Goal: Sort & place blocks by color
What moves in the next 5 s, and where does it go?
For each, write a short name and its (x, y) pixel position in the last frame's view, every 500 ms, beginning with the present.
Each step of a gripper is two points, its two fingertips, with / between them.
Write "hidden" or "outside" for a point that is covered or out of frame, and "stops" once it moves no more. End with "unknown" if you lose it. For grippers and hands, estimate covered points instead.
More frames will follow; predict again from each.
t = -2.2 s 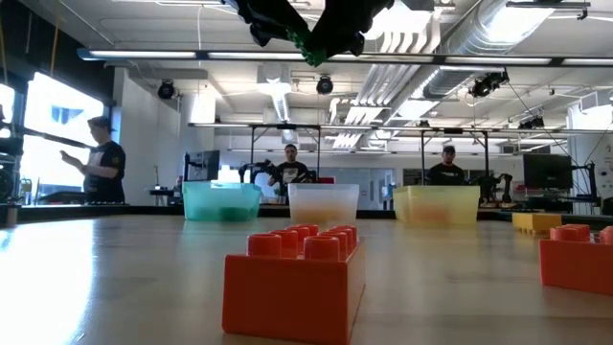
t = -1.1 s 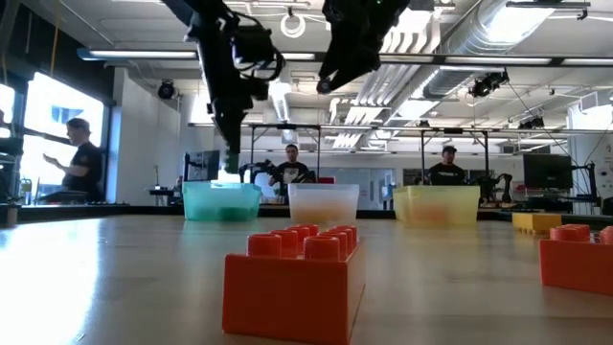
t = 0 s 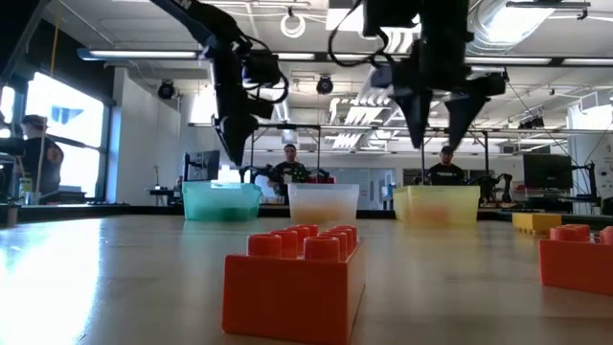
yellow block: (536, 222) (536, 222) (536, 222) (527, 222) (454, 196) (375, 153) (346, 153) (336, 182) (328, 208) hidden hidden
robot's left gripper: (231, 160)/(236, 165) (252, 135)/(256, 139) (257, 134)/(259, 137) (257, 134)/(259, 137) (248, 136)/(253, 138) (230, 137)/(236, 139) (207, 126)/(213, 128) (151, 118)/(154, 116) (88, 119)/(85, 116) (29, 106)/(44, 103) outside/(22, 96)
robot's right gripper: (416, 148)/(449, 149) (479, 191)/(517, 181) (509, 212)/(557, 207) (514, 235)/(539, 235) (444, 208)/(459, 211) (361, 150)/(370, 156) (323, 145)/(331, 150) (322, 168)/(329, 172) (317, 165)/(332, 174) (310, 136)/(324, 149) (308, 124)/(321, 138)

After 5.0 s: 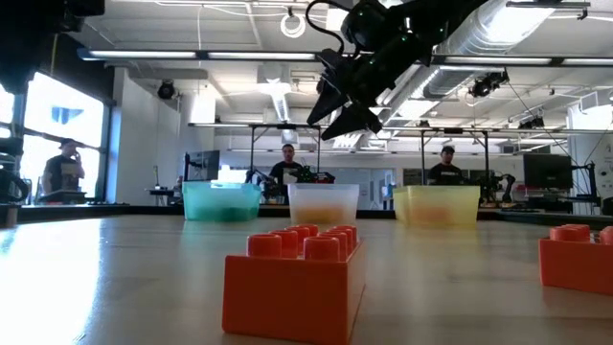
red block: hidden hidden hidden hidden hidden hidden hidden hidden hidden (116, 159) (170, 123)
robot's left gripper: outside/(22, 96) outside outside outside outside outside outside outside outside/(3, 210) (129, 157)/(137, 155) (236, 97)/(238, 92)
robot's right gripper: (308, 124)/(321, 138) (310, 125)/(319, 137) (310, 125)/(318, 135) (310, 125)/(317, 135) (310, 123)/(317, 134) (300, 95)/(307, 106) (304, 99)/(310, 110) (304, 99)/(310, 110) (299, 86)/(307, 106) (286, 51)/(298, 84) (282, 17)/(299, 60)

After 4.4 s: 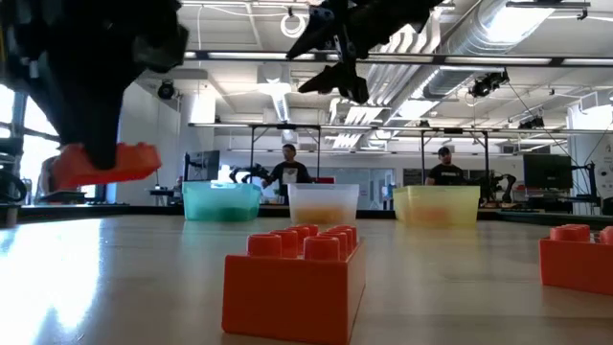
red block: (105, 166) (159, 131) (213, 95) (256, 56) (261, 43) (279, 31) (283, 34) (284, 45) (332, 101) (381, 156) (414, 164)
robot's left gripper: (100, 170)/(110, 169) (222, 107)/(224, 102) (250, 89)/(246, 88) (256, 67)/(249, 70) (260, 51)/(255, 53) (281, 38)/(276, 41) (283, 36)/(278, 42) (287, 33)/(279, 41) (277, 44)/(273, 53) (254, 71)/(258, 78) (251, 83)/(259, 90)
robot's right gripper: (288, 60)/(299, 89) (284, 18)/(299, 61) (292, 20)/(311, 64) (300, 15)/(316, 60) (281, 4)/(295, 48) (280, 15)/(296, 56) (286, 27)/(291, 41) (285, 38)/(290, 51) (325, 105)/(331, 114) (378, 152)/(383, 155) (420, 164)/(425, 163)

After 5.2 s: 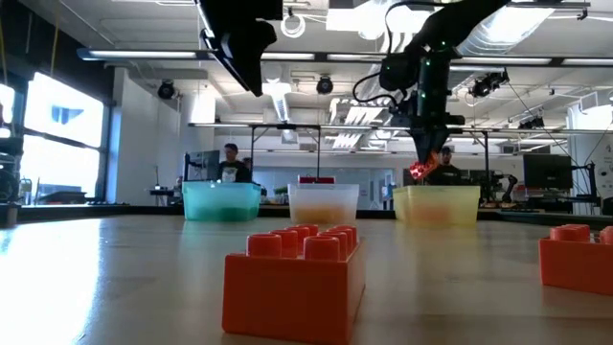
red block: (424, 167) (442, 186) hidden hidden hidden hidden hidden hidden hidden hidden hidden
robot's left gripper: (250, 88)/(259, 94) (248, 94)/(257, 100) (244, 98)/(251, 103) (230, 95)/(233, 100) (227, 92)/(229, 94) (221, 91)/(224, 89) (199, 92)/(210, 80) (179, 83)/(194, 66) (162, 74)/(180, 55) stops
robot's right gripper: (423, 164)/(428, 163) (437, 184)/(444, 183) (414, 162)/(426, 164) (404, 139)/(411, 145) (454, 103)/(445, 122) (509, 47)/(469, 79) outside/(518, 76) outside/(532, 149) outside/(545, 194) outside/(545, 242) outside/(580, 272)

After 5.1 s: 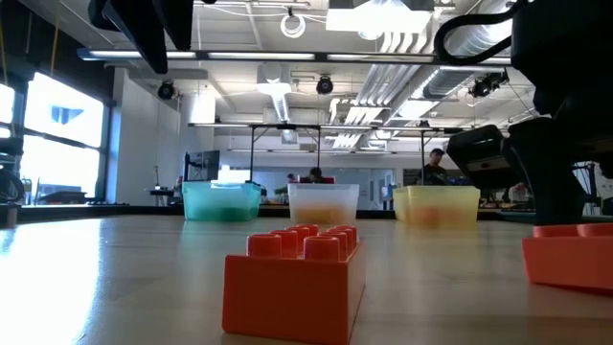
red block: (575, 258) (446, 174) (403, 136) (425, 156) (433, 187) (441, 211) hidden hidden hidden hidden hidden
green block: hidden hidden hidden hidden hidden hidden hidden hidden hidden (15, 238) (120, 180)
robot's left gripper: (168, 75)/(188, 57) (202, 83)/(217, 74) (224, 89)/(236, 86) (241, 86)/(249, 83) (233, 89)/(244, 80) (195, 70)/(214, 47) (80, 71)/(102, 40) outside outside outside (129, 186)/(132, 188)
robot's right gripper: outside/(574, 270) (431, 176)/(420, 177) (397, 131)/(404, 130) (418, 169)/(428, 170) (428, 189)/(438, 190) (418, 184)/(436, 185) (391, 140)/(406, 145) (389, 133)/(403, 137) (393, 136)/(407, 140) (391, 134)/(404, 140) (381, 122)/(391, 135)

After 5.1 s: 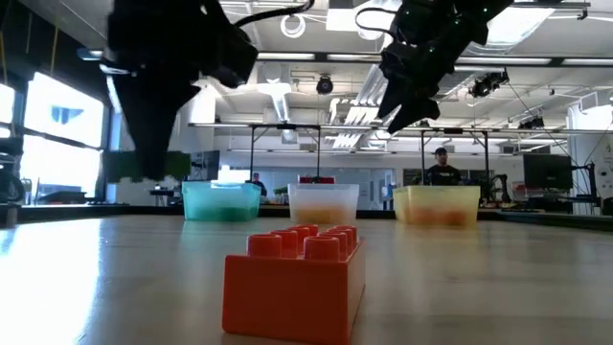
green block: (147, 166) (211, 151) (226, 170) (222, 193) (216, 202) (210, 211) stops
robot's left gripper: (154, 175)/(157, 177) (216, 151)/(220, 154) (224, 163)/(227, 165) (219, 175)/(225, 179) (219, 160)/(225, 160) (206, 104)/(217, 98) (192, 75)/(205, 62) (184, 68)/(201, 55) stops
robot's right gripper: (379, 119)/(388, 133) (374, 107)/(383, 125) (371, 101)/(385, 121) (353, 66)/(364, 94) (348, 57)/(346, 89) (342, 24)/(314, 52) outside outside (384, 66)/(272, 71) (385, 179)/(266, 163) (395, 256)/(269, 235)

